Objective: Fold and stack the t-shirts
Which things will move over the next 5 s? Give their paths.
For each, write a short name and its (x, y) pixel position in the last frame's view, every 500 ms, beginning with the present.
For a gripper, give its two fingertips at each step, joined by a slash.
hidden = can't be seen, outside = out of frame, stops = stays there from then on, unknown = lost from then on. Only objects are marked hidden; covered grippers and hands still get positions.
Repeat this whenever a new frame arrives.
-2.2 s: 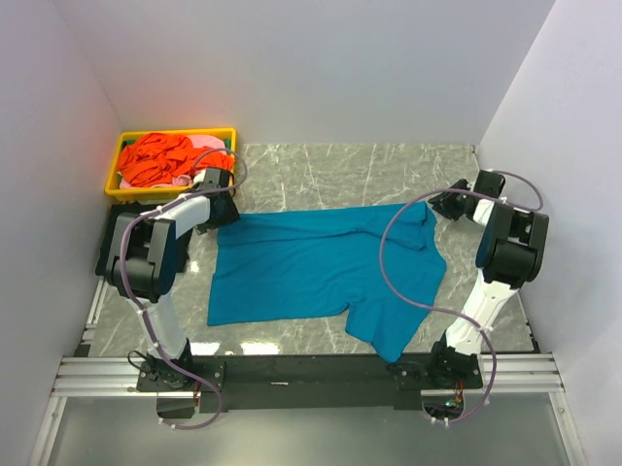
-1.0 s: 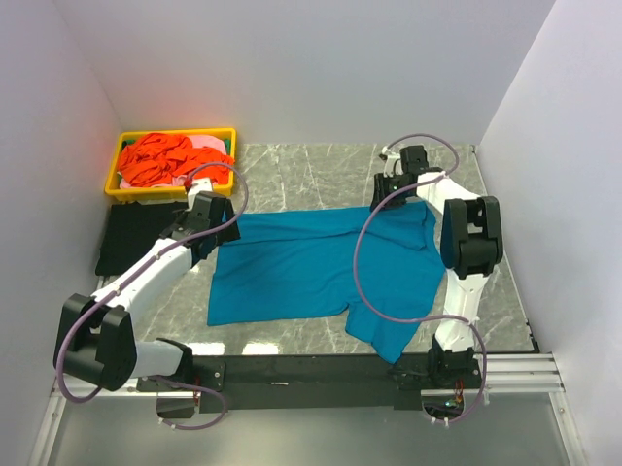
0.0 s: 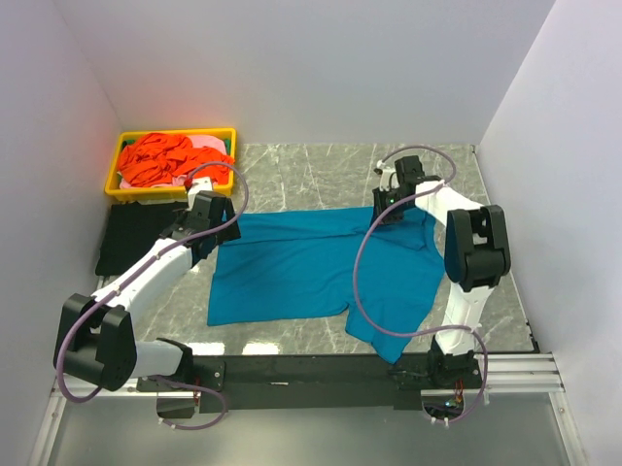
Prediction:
robot's left gripper: (198, 237)/(230, 229) (198, 237)/(230, 230) (201, 237)/(232, 230) (225, 239)/(254, 234) (300, 234)/(323, 232) (342, 247)/(352, 246) (359, 250)/(369, 250) (360, 250)/(362, 250) (361, 250)/(361, 250) (360, 250)/(360, 250) (356, 252)/(362, 252)
robot's right gripper: (370, 227)/(370, 227) (360, 251)/(360, 251) (379, 240)/(389, 242) (416, 260)/(424, 266) (412, 255)/(415, 258) (412, 255)/(412, 255) (410, 256)/(410, 256) (411, 255)/(411, 255) (412, 254)/(412, 254) (415, 256)/(415, 256) (415, 261)/(421, 266)

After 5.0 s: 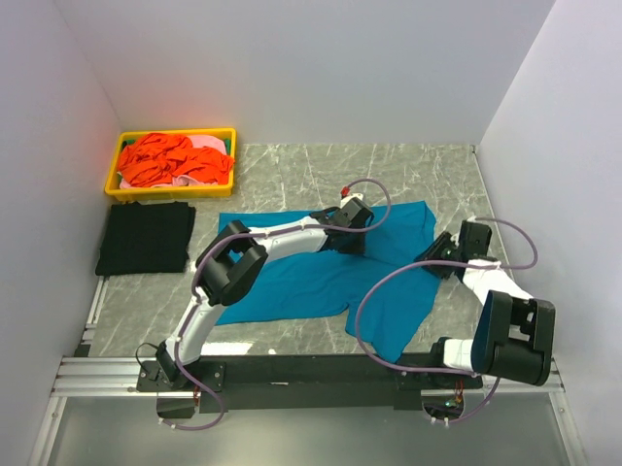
teal t-shirt: (332, 268) (332, 268) (332, 268) (334, 266) (337, 262) (341, 258) stops
robot's left gripper: (355, 252)/(363, 252) (288, 207)/(307, 203) (234, 221)/(249, 216) (225, 228)/(239, 222) (232, 215)/(246, 210) (231, 205)/(254, 196) (209, 239)/(237, 225) (205, 295)/(231, 281) (209, 302)/(228, 292) (222, 298)/(222, 298) (223, 298)/(223, 298)
robot's right gripper: (416, 259)/(422, 264) (423, 210)/(430, 216) (423, 205)/(427, 209) (421, 211)/(421, 211) (432, 202)/(432, 202) (438, 199)/(444, 204) (434, 220)/(443, 226) (424, 251)/(436, 259) (432, 256)/(439, 261) (429, 253)/(451, 270) (430, 282)/(445, 296)

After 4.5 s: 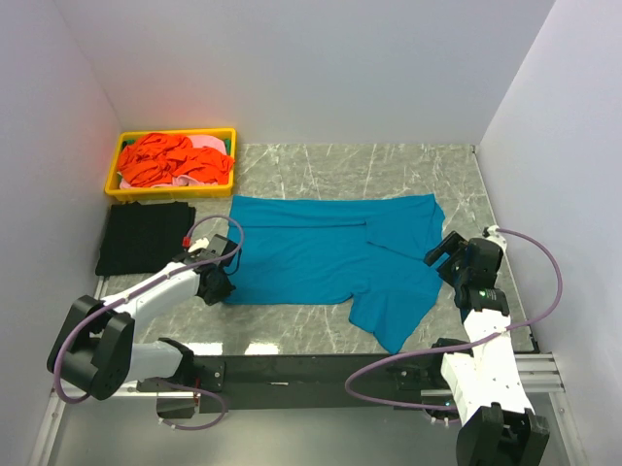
teal t-shirt: (341, 258) (341, 258) (342, 257) (342, 256) (342, 255) (343, 244) (345, 237) stops
robot's left gripper: (222, 298)/(222, 298) (223, 298)/(223, 298) (223, 293)/(223, 293) (222, 293)/(222, 293) (217, 284)/(217, 284) (222, 253)/(222, 253) (223, 246)/(223, 246) (225, 241)/(226, 240) (225, 237)/(227, 237) (209, 237)/(232, 226) (200, 224)/(224, 211)
robot's right gripper: (429, 253)/(451, 271) (430, 284)/(445, 297) (429, 291)/(440, 302) (432, 294)/(434, 297) (437, 285)/(437, 285) (439, 259)/(439, 259) (435, 243)/(435, 243) (434, 245)/(434, 245) (438, 243)/(438, 243) (435, 230)/(449, 241) (397, 272)/(414, 279)

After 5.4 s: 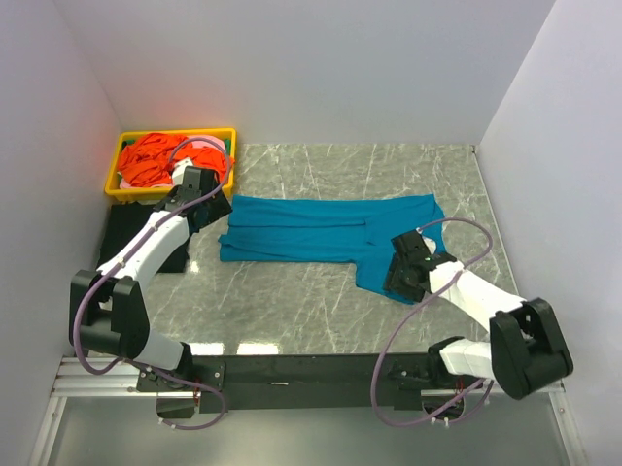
teal t-shirt: (345, 237) (340, 233) (337, 231) (336, 230) (336, 230) (336, 230) (336, 230) (339, 236) (342, 250) (343, 255) (343, 255)
robot's left gripper: (199, 222)/(223, 209) (198, 222)/(222, 209) (198, 222)/(222, 210) (205, 228)/(229, 217) (213, 239)/(238, 229) (213, 261)/(237, 250) (215, 264)/(235, 254) (225, 258)/(225, 258) (219, 291)/(226, 286) (200, 257)/(229, 240) (210, 226)/(240, 218)
robot's right gripper: (387, 290)/(405, 297) (397, 289)/(397, 289) (409, 216)/(409, 216) (406, 214)/(409, 215) (432, 234)/(444, 244) (441, 259)/(448, 271) (441, 257)/(444, 263) (445, 263)/(445, 263) (462, 279)/(465, 285) (425, 239)/(436, 251) (383, 235)/(397, 248)

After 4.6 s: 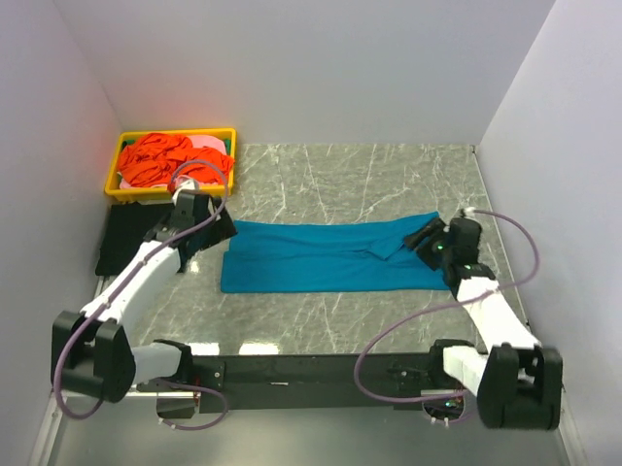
teal t-shirt: (343, 255) (343, 255) (343, 255) (343, 255) (343, 255) (343, 255) (343, 255) (344, 254) (336, 258) (327, 267) (326, 271)
robot's left gripper: (202, 243)/(232, 229) (210, 225)/(241, 218) (210, 224)/(241, 217) (210, 224)/(241, 217) (210, 224)/(241, 217) (210, 225)/(241, 218) (250, 220)/(273, 218) (256, 242)/(273, 240) (268, 287)/(287, 281) (290, 332)/(317, 326) (274, 295)/(297, 287)
robot's right gripper: (405, 238)/(416, 249) (384, 235)/(399, 249) (383, 237)/(398, 251) (371, 216)/(385, 229) (367, 212)/(383, 223) (401, 244)/(415, 254) (407, 248)/(418, 256) (407, 256)/(415, 263) (384, 214)/(393, 219) (353, 202)/(364, 205) (346, 220)/(356, 222)

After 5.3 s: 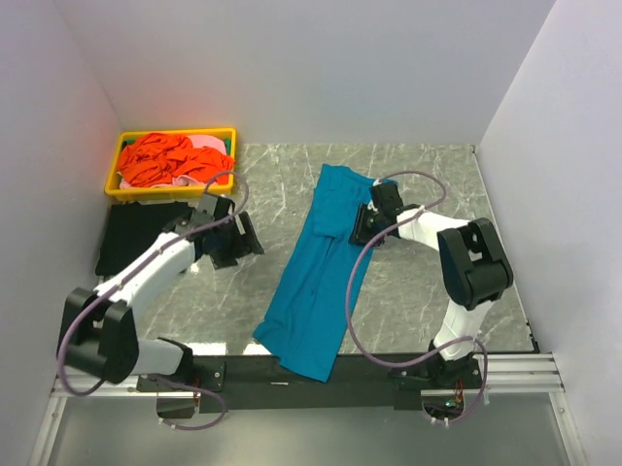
teal t-shirt: (326, 271) (338, 242) (339, 240) (339, 240) (339, 240) (340, 240) (335, 253) (333, 255) (334, 243) (334, 234) (334, 224)
robot's left gripper: (239, 264)/(263, 252) (233, 254)/(258, 244) (253, 286)/(277, 280) (262, 303)/(286, 298) (270, 303)/(293, 298) (282, 306)/(298, 303) (288, 324)/(288, 324) (288, 334)/(288, 334) (294, 270)/(294, 270) (303, 232)/(303, 232) (301, 229)/(302, 229)
robot's right gripper: (350, 240)/(358, 243) (357, 199)/(366, 202) (357, 236)/(369, 238) (362, 300)/(376, 304) (353, 321)/(366, 326) (350, 327)/(359, 331) (364, 341)/(364, 341) (373, 348)/(373, 348) (370, 287)/(370, 287) (376, 251)/(376, 251) (370, 240)/(370, 240)

